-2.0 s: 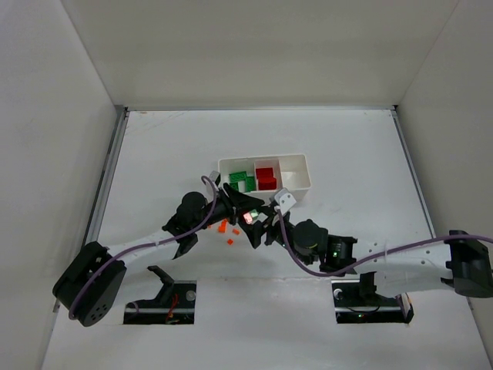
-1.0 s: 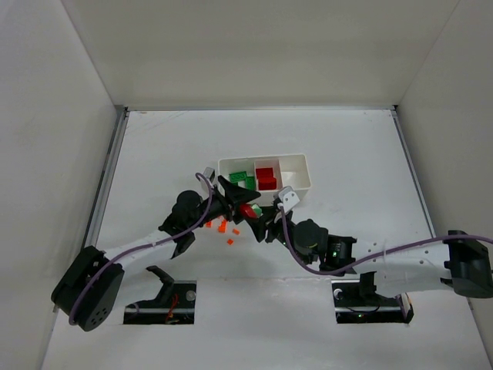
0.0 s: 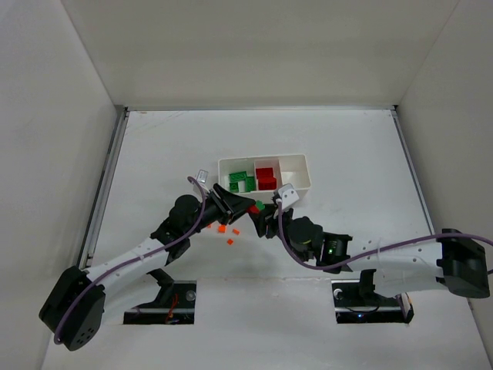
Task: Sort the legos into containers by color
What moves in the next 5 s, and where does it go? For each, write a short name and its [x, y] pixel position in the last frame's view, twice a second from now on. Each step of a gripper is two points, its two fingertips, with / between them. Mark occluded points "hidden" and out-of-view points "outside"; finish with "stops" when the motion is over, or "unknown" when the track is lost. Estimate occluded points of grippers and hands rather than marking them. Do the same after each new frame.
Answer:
red lego brick: [253, 208] [253, 208] [251, 211] [248, 211] [246, 211] [246, 212] [247, 212] [244, 212] [239, 209] [245, 200] [260, 182]
green lego brick: [260, 205] [259, 205] [258, 206] [254, 204] [251, 203] [251, 203] [252, 204] [257, 195] [252, 183] hidden [241, 184]
robot's left gripper: [251, 205]/[254, 201] [250, 205]/[253, 201] [248, 204]/[251, 200] [243, 202]/[246, 198] [243, 201]/[245, 198] [243, 202]/[245, 199] [242, 201]/[244, 199] [238, 201]/[240, 199] [232, 200]/[234, 196] [233, 194]/[235, 190] [258, 176]/[263, 173]
robot's right gripper: [250, 212]/[262, 205] [249, 211]/[263, 203] [252, 210]/[272, 200] [262, 201]/[275, 200] [253, 202]/[259, 205] [251, 201]/[255, 203] [252, 201]/[253, 202] [265, 186]/[266, 188] [251, 174]/[254, 177] [248, 170]/[257, 174] [300, 168]/[302, 168]

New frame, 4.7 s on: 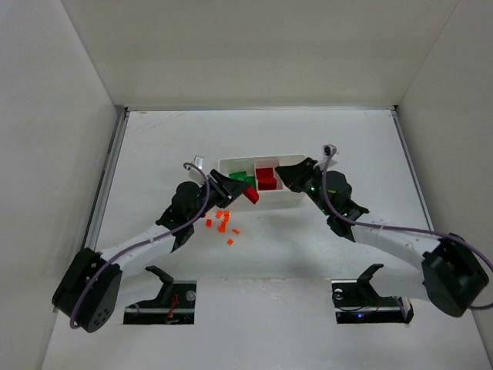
red lego brick: [251, 194] [267, 172] stops
robot's left gripper: [245, 187]/[249, 183] [261, 165]/[267, 162] [255, 165]/[270, 160] [229, 168]/[237, 166] [207, 204]/[210, 203] [199, 215]/[212, 211] [204, 222]/[213, 221] [205, 219]/[209, 218] [192, 205]/[196, 203] stops
robot's right gripper: [277, 167]/[278, 168] [306, 180]/[306, 180] [291, 186]/[309, 185] [276, 201]/[278, 200] [234, 221]/[239, 217] [229, 217]/[237, 211] [234, 212]/[242, 206] [232, 215]/[240, 209] [220, 230]/[232, 219] [218, 234]/[229, 225] [220, 228]/[223, 226]

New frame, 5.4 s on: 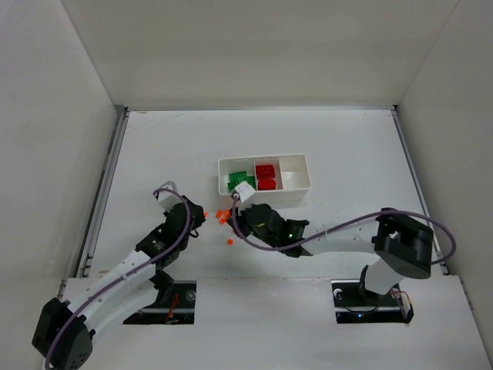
small orange lego: hidden [284, 170] hidden hidden hidden [300, 187] stops
robot's left gripper: [196, 209]/[200, 207] [230, 194]/[234, 193] [260, 172]/[265, 171] [285, 166]/[294, 165] [257, 171]/[274, 168] [201, 203]/[214, 199] [198, 214]/[211, 209] [200, 212]/[209, 209] stops
robot's right gripper: [228, 218]/[231, 215] [277, 176]/[281, 175] [286, 174]/[300, 174] [322, 168]/[332, 172] [296, 179]/[300, 179] [245, 213]/[251, 208] [233, 237]/[241, 228] [233, 238]/[241, 229] [234, 235]/[245, 224] [235, 238]/[243, 229] [236, 236]/[241, 231]

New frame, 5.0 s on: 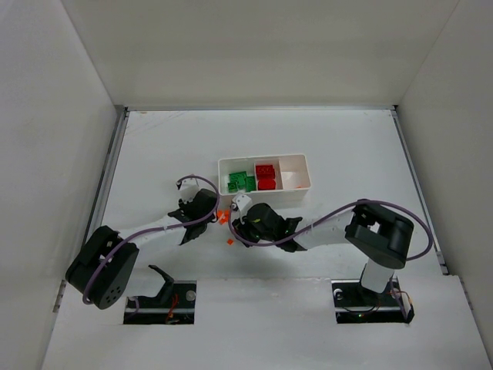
small orange lego: hidden [241, 221] [264, 187] hidden hidden hidden hidden hidden hidden [292, 178] hidden
robot's left gripper: [198, 213]/[206, 210] [199, 213]/[207, 210] [201, 213]/[208, 210] [201, 213]/[208, 210] [203, 213]/[207, 211] [202, 214]/[205, 213] [202, 218]/[210, 215] [203, 214]/[210, 213] [202, 214]/[208, 213] [225, 194]/[231, 193] [287, 172]/[293, 172]
robot's right gripper: [236, 236]/[241, 231] [238, 232]/[240, 230] [262, 192]/[263, 192] [287, 177]/[294, 176] [290, 174]/[306, 175] [293, 174]/[308, 175] [292, 174]/[308, 176] [292, 174]/[308, 176] [293, 174]/[308, 176] [305, 174]/[315, 176] [328, 171]/[335, 174]

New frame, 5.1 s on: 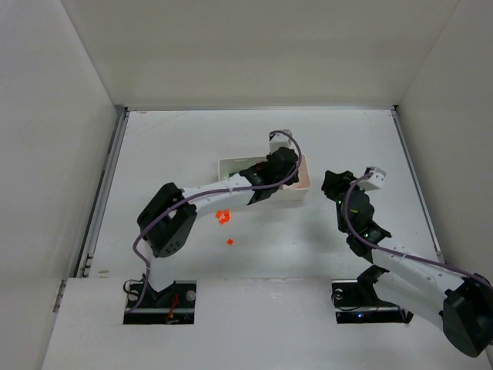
robot's left gripper: [291, 171]/[297, 171] [272, 177]/[283, 177] [214, 212]/[224, 212] [213, 213]/[222, 212] [214, 212]/[222, 212] [214, 210]/[218, 210] [199, 205]/[204, 203] [199, 214]/[203, 212] [200, 214]/[204, 212] [199, 215]/[203, 213] [207, 215]/[211, 213]
robot's right gripper: [328, 171]/[335, 174] [327, 172]/[333, 175] [317, 178]/[323, 181] [308, 180]/[315, 181] [305, 180]/[312, 182] [293, 183]/[299, 183] [236, 209]/[249, 205] [221, 209]/[234, 206] [222, 214]/[232, 212] [226, 213]/[229, 213] [254, 196]/[257, 195]

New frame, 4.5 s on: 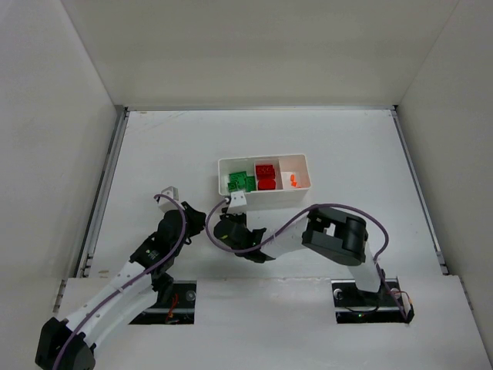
robot's left gripper: [199, 215]/[203, 213] [208, 214]/[212, 213] [236, 199]/[240, 199] [278, 168]/[282, 167] [289, 164]/[304, 164] [239, 200]/[248, 200] [201, 217]/[211, 215] [197, 222]/[207, 218] [198, 222]/[208, 218] [198, 223]/[208, 219] [203, 222]/[214, 219]
robot's right gripper: [227, 215]/[230, 214] [259, 192]/[263, 192] [293, 170]/[302, 171] [314, 177]/[323, 179] [321, 181]/[330, 184] [292, 201]/[295, 200] [235, 241]/[244, 235] [226, 246]/[234, 239] [226, 241]/[230, 237] [226, 242]/[229, 239] [239, 233]/[242, 231]

